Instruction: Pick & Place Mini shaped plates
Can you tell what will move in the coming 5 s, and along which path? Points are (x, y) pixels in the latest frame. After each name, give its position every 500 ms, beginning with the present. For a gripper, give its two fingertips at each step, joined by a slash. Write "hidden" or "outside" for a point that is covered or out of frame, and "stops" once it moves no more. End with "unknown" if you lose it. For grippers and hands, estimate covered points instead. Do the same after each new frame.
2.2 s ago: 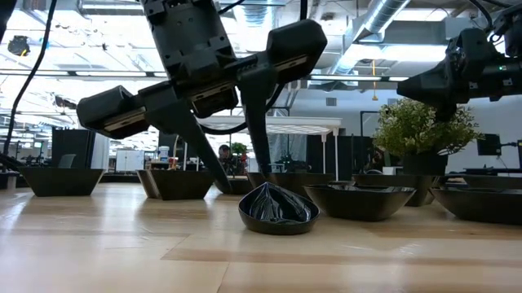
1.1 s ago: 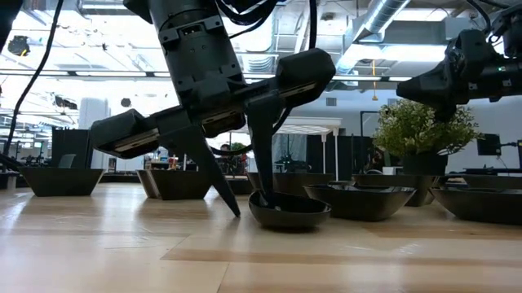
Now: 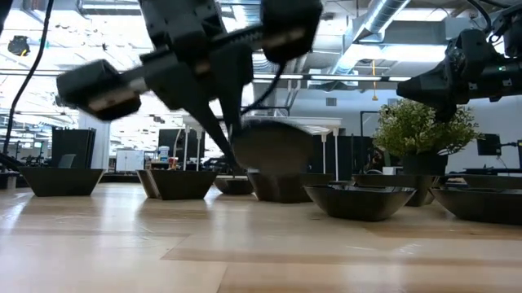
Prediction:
black teardrop-shaped mini plate: (272, 148) (191, 90) (214, 84) (211, 80) (208, 76) (203, 87) (202, 101) (203, 107) (203, 112) stops
robot's left gripper: (249, 186)/(250, 186) (186, 129)/(186, 129) (213, 108)/(213, 108) (223, 83)/(223, 83) (207, 81)/(207, 81) (200, 96)/(200, 96) (203, 112)/(203, 112) (204, 119)/(204, 119) stops

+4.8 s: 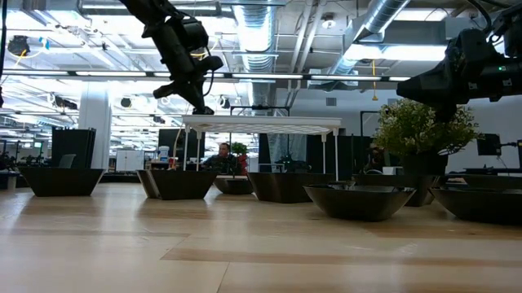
robot's left gripper: (204, 120)/(204, 120) (203, 121)/(206, 119) (197, 105)/(202, 103) (208, 86)/(213, 83) (216, 72)/(223, 68) (222, 57)/(229, 51) (226, 73)/(233, 67) (206, 73)/(210, 65) (169, 73)/(172, 65) (154, 80)/(156, 71) (144, 73)/(144, 63)
robot's right gripper: (398, 88)/(397, 92) (398, 88)/(397, 92) (398, 88)/(397, 92) (398, 88)/(397, 92) (398, 88)/(397, 92) (398, 88)/(397, 92) (398, 87)/(397, 92) (397, 79)/(396, 84) (398, 74)/(397, 78) (401, 68)/(398, 73) (383, 66)/(382, 71)

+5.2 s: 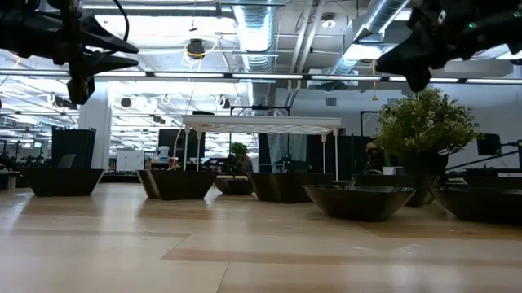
robot's right gripper: (375, 61)/(373, 66) (400, 71)/(396, 77) (419, 104)/(414, 109) (422, 130)/(417, 134) (413, 152)/(409, 154) (399, 152)/(396, 154) (400, 150)/(395, 155) (398, 152)/(392, 157) (399, 151)/(396, 157) (400, 168)/(398, 172) (403, 189)/(400, 191)

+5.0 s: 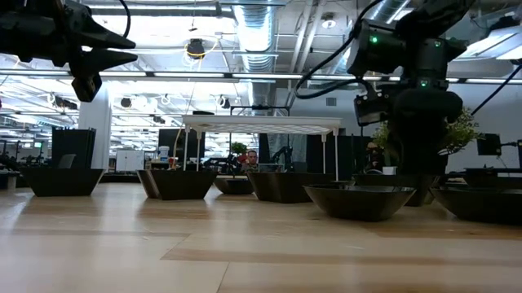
black hexagonal mini plate: (396, 190) (396, 190) (409, 190) (399, 143) (353, 72) (299, 68) (267, 75) (260, 94) (260, 111) stops
robot's right gripper: (403, 189)/(400, 191) (400, 187)/(399, 188) (399, 185)/(399, 185) (396, 141)/(396, 141) (351, 73)/(351, 73) (297, 62)/(297, 62) (268, 71)/(268, 71) (264, 96)/(264, 96) (264, 112)/(264, 112) stops

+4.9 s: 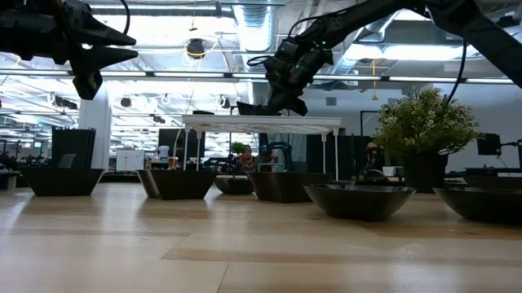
robot's right gripper: (265, 113)/(265, 113) (265, 113)/(266, 114) (265, 99)/(266, 101) (285, 85)/(285, 85) (300, 68)/(300, 68) (297, 31)/(297, 31) (311, 82)/(311, 82) (347, 96)/(347, 96) (432, 98)/(432, 98) (488, 107)/(488, 107) outside

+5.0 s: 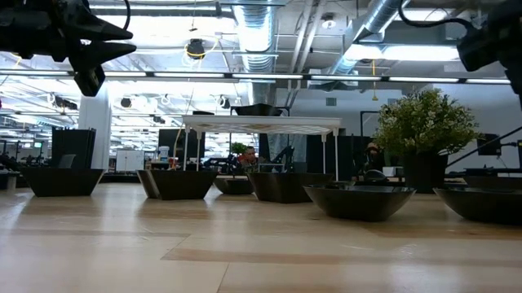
black angular mini plate: (504, 190) (504, 190) (504, 190) (504, 190) (504, 190) (504, 190) (504, 190) (503, 190) (501, 190) (496, 190) (487, 186)
robot's right gripper: outside (511, 119)/(513, 121) (508, 137)/(513, 138) outside outside outside outside outside outside outside outside

